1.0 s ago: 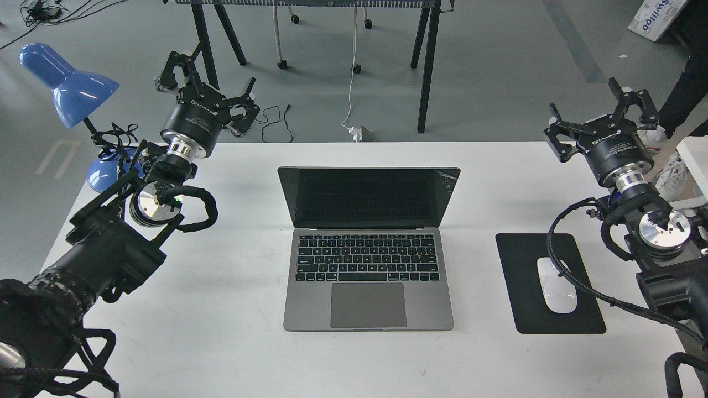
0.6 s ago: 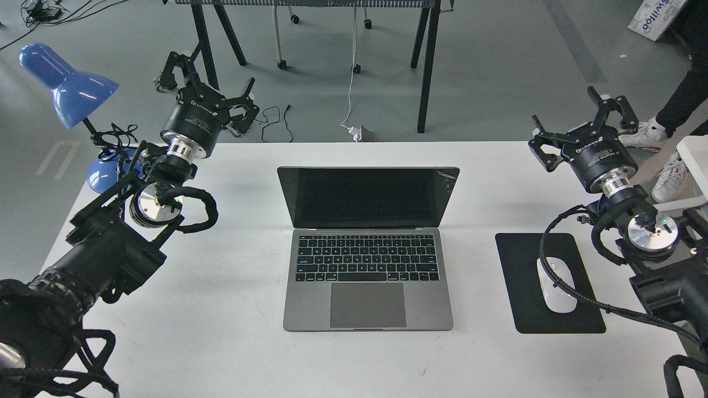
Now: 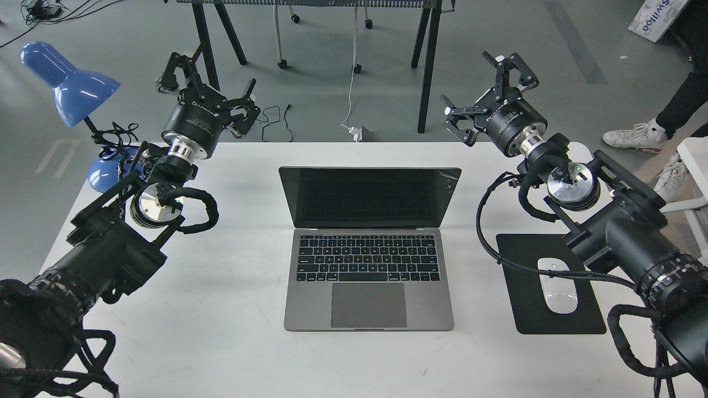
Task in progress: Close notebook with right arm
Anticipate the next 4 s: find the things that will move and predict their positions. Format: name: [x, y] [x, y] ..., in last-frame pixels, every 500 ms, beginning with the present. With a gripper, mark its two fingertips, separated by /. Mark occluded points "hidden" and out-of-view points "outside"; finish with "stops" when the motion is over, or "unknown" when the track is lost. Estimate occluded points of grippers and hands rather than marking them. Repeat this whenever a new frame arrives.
gray laptop: [368, 248] [368, 252] [368, 264] [368, 278] stops
robot's right gripper: [482, 58]/[444, 97] [450, 82]/[417, 125] [454, 110]/[423, 153] [425, 150]/[407, 196] [399, 196]/[396, 241] [383, 234]/[390, 275] [382, 242]/[391, 282] [455, 97]/[435, 143] [573, 57]/[521, 90]

